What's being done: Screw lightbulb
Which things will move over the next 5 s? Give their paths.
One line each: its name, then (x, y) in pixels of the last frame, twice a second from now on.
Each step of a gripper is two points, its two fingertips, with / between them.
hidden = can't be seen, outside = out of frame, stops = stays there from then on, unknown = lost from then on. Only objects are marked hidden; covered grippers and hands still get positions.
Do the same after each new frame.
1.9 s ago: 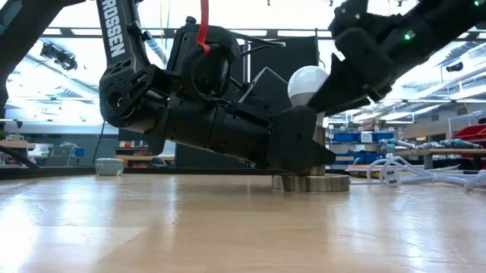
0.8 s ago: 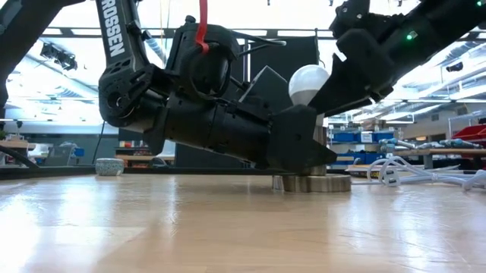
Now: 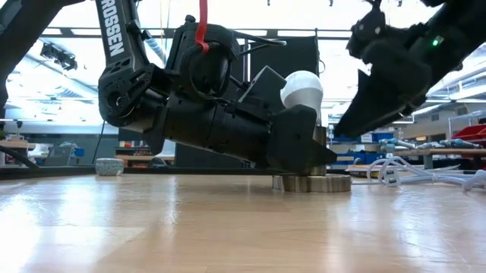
white lightbulb: (306, 99) (306, 99) (305, 99) (312, 82) (319, 66) (322, 70) (321, 107) (320, 144) (315, 161) (307, 165) (307, 165)
brushed metal lamp base: (312, 165) (312, 165) (311, 165) (310, 165) (308, 165) (306, 164) (301, 164) (296, 164) stops
robot's left gripper: (316, 174)/(331, 177) (316, 173)/(331, 175) (317, 172)/(332, 174) (317, 172)/(332, 174) (317, 171)/(332, 173) (306, 169)/(322, 172) (303, 177)/(324, 182) (289, 163)/(308, 168) (274, 149)/(287, 149) (255, 135)/(264, 132) (248, 89)/(257, 76)
robot's right gripper: (338, 138)/(349, 138) (319, 123)/(331, 132) (305, 110)/(311, 126) (293, 97)/(298, 113) (294, 58)/(296, 71) (326, 97)/(333, 104) (318, 148)/(329, 154) (316, 167)/(328, 170) (317, 168)/(332, 173) (339, 114)/(351, 128) (379, 14)/(370, 39)

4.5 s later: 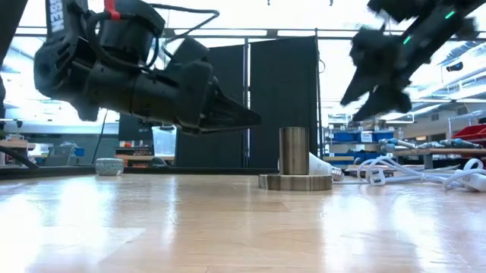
robot's left gripper: (255, 135)/(264, 132) (248, 89)/(257, 76) (211, 45)/(200, 22) (154, 92)/(134, 70) (154, 93)/(136, 66) (129, 138)/(109, 122) (114, 145)/(93, 133) (108, 129)/(86, 114) (112, 96)/(89, 73) (113, 88)/(91, 62) (113, 88)/(91, 62)
robot's right gripper: (339, 114)/(351, 128) (379, 14)/(370, 39) (427, 1)/(397, 27) (433, 25)/(401, 48) (433, 21)/(402, 47) (436, 50)/(404, 70) (444, 114)/(412, 119) (447, 124)/(415, 126) (423, 93)/(401, 105) (406, 64)/(391, 83) (398, 47)/(388, 71)

